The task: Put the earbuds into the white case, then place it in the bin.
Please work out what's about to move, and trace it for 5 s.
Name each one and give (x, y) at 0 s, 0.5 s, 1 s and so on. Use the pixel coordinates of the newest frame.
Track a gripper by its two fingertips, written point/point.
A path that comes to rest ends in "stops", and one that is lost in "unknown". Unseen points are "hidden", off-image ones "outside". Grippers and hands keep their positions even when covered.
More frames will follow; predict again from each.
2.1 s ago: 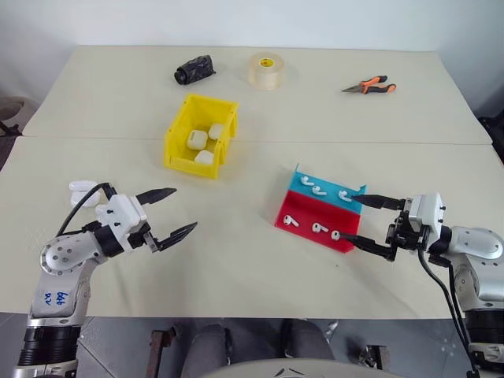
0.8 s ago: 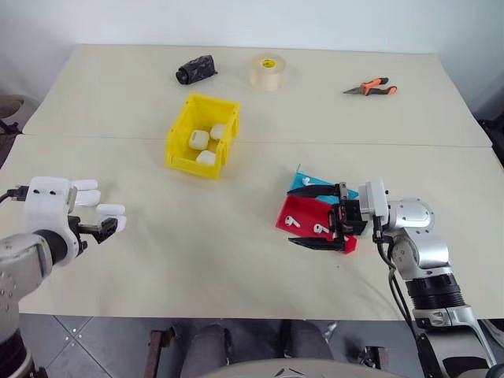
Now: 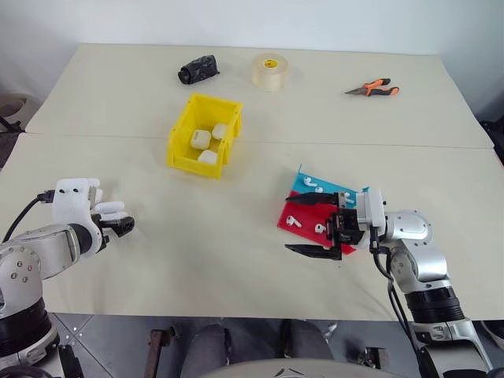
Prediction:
white earbud charging case: (112, 216) (113, 217) (136, 218) (217, 207) (274, 224) (289, 230) stops
left gripper: (96, 220)/(132, 221) (99, 222)/(133, 222) (122, 222)/(153, 226) (209, 200)/(232, 225) (271, 207)/(285, 246) (287, 209)/(299, 251) stops
right gripper: (284, 198)/(284, 246) (282, 198)/(280, 245) (290, 197)/(287, 243) (332, 201)/(324, 245) (380, 223)/(362, 260) (367, 224)/(350, 258) (354, 228)/(342, 255) (347, 229)/(344, 246) (346, 231)/(344, 244) stops

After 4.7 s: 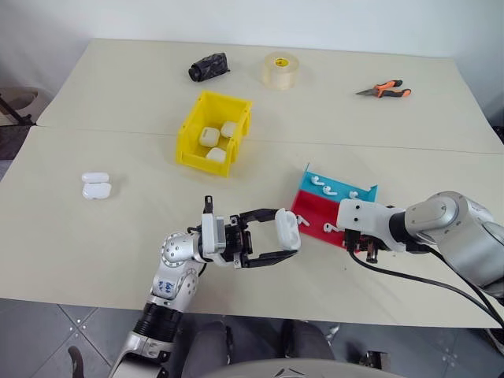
white earbud charging case: (287, 230) (287, 232) (276, 226) (269, 220) (274, 218) (275, 217) (273, 219) (277, 222) (271, 222) (275, 223) (285, 231)
white earbud: hidden hidden hidden (302, 206) (291, 203) (284, 202) (279, 203) (284, 212) (276, 212) (279, 214) (289, 221)
left gripper: (285, 210)/(298, 251) (284, 212)/(298, 253) (273, 209)/(287, 249) (265, 206)/(280, 245) (270, 204)/(285, 244) (271, 204)/(286, 243) (270, 206)/(284, 245) (274, 207)/(290, 249) (269, 206)/(281, 246) (273, 206)/(284, 246) (283, 212)/(293, 253)
right gripper: (346, 233)/(345, 242) (346, 234)/(345, 242) (329, 212)/(325, 222) (305, 195)/(297, 206) (292, 192)/(285, 204) (285, 190)/(277, 203) (280, 193)/(273, 205) (288, 179)/(273, 218) (350, 196)/(329, 235) (384, 193)/(367, 227) (372, 183)/(358, 213)

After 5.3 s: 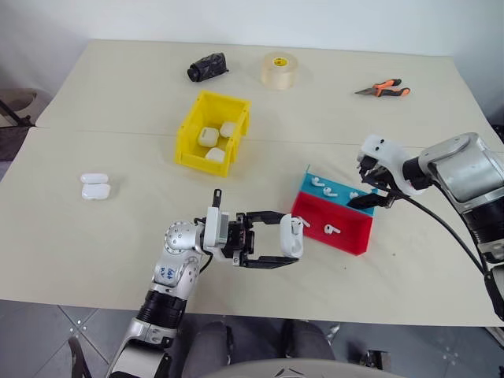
white earbud charging case: (292, 236) (292, 234) (294, 232) (294, 232) (291, 227) (284, 201) (291, 186) (291, 180) (293, 174) (285, 177) (272, 202)
white earbud: (296, 226) (297, 224) (299, 223) (299, 222) (296, 217) (289, 191) (296, 177) (296, 171) (297, 165) (290, 168) (274, 191)
white earbud: (354, 196) (352, 194) (351, 192) hidden hidden (340, 183) (310, 162) (308, 166) (301, 177) (293, 185) (276, 208)
left gripper: (291, 217)/(299, 259) (291, 213)/(301, 256) (292, 212)/(302, 255) (292, 212)/(302, 255) (289, 207)/(300, 250) (281, 185)/(294, 225) (287, 172)/(301, 210) (288, 168)/(302, 204) (289, 163)/(304, 198) (282, 167)/(295, 199) (271, 189)/(278, 224)
right gripper: (360, 178)/(346, 205) (358, 185)/(351, 198) (353, 185)/(347, 197) (346, 187)/(343, 195) (346, 186)/(342, 193) (338, 175)/(335, 180) (313, 149)/(311, 154) (312, 153)/(310, 156) (305, 168)/(303, 171) (306, 184)/(304, 187) (313, 200)/(312, 204)

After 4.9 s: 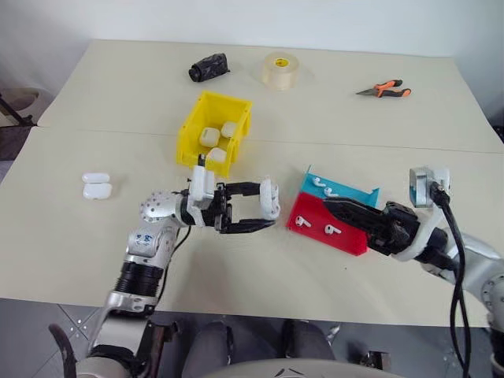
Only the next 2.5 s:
white earbud charging case: (269, 199) (283, 211) (273, 212) (190, 169) (204, 119) (212, 142)
left gripper: (268, 187)/(276, 222) (283, 197)/(287, 230) (273, 196)/(278, 229) (181, 167)/(203, 180) (194, 119)/(217, 128) (205, 133)/(225, 154)
right gripper: (324, 199)/(323, 202) (267, 205)/(266, 209) (309, 207)/(307, 210) (338, 188)/(317, 228) (334, 176)/(313, 214) (331, 176)/(309, 214)

